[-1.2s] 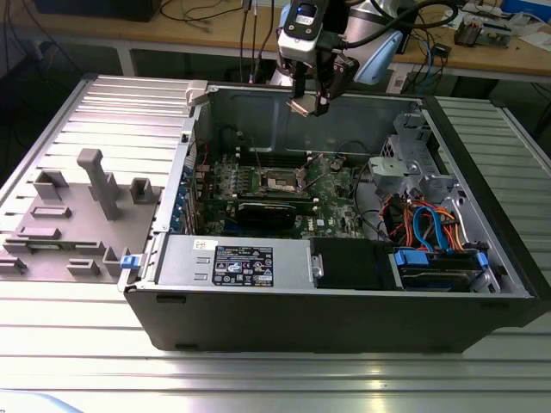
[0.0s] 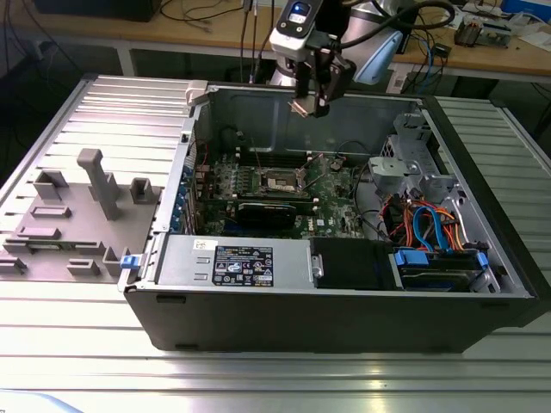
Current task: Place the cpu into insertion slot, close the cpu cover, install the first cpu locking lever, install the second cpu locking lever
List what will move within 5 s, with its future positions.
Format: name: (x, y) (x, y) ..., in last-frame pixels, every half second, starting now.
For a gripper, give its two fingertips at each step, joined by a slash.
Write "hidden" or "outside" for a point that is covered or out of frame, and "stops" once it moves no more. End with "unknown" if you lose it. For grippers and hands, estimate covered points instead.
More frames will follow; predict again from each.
silver square CPU chip: (307, 106) (306, 109) (305, 112) (305, 116) (304, 119) (304, 121) (304, 122) (304, 124) (304, 126) (304, 129) (303, 131)
gripper: (318, 114)/(302, 100) (318, 117)/(302, 102) (317, 122)/(301, 108) (316, 125)/(302, 110) (315, 128)/(302, 113) (314, 130)/(302, 115) (313, 132)/(303, 116) (312, 135)/(304, 119) (310, 138)/(305, 122) (309, 140)/(305, 123) (308, 142)/(304, 126)

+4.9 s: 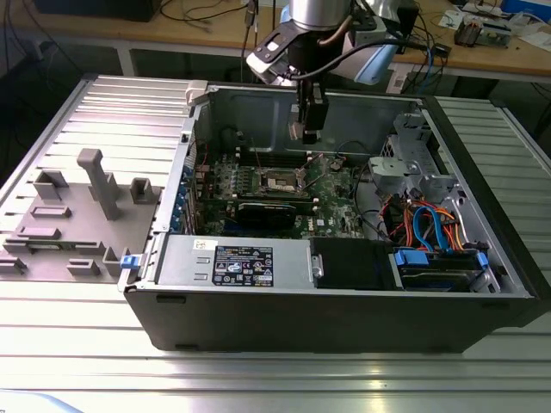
silver square CPU chip: (303, 131) (303, 131) (303, 132) (303, 132) (301, 134) (300, 136) (298, 139) (297, 141) (296, 143) (293, 146) (290, 149)
gripper: (308, 142)/(304, 125) (307, 142)/(304, 126) (307, 142)/(304, 126) (307, 142)/(304, 126) (306, 144)/(302, 127) (304, 149)/(301, 132) (303, 150)/(301, 134) (302, 151)/(300, 135) (299, 154)/(297, 138) (296, 156)/(294, 140) (295, 157)/(293, 141)

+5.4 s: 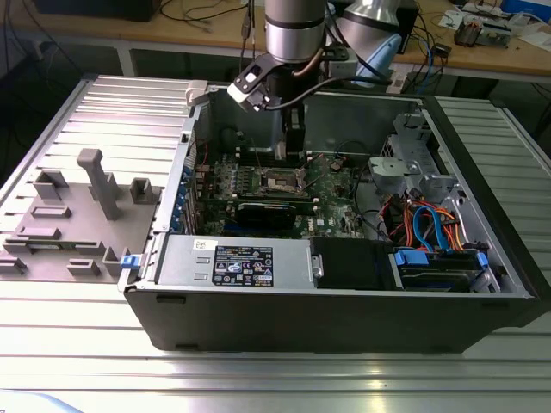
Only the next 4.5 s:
silver square CPU chip: (288, 151) (287, 153) (286, 156) (285, 159) (284, 162) (283, 164) (282, 167) (281, 170) (281, 172) (281, 175)
gripper: (291, 161)/(289, 145) (289, 167)/(287, 150) (286, 171)/(285, 155) (286, 173)/(284, 156) (286, 173)/(284, 156) (286, 173)/(284, 156) (286, 175)/(285, 158) (286, 178)/(284, 161) (284, 181)/(283, 165) (283, 185)/(283, 169)

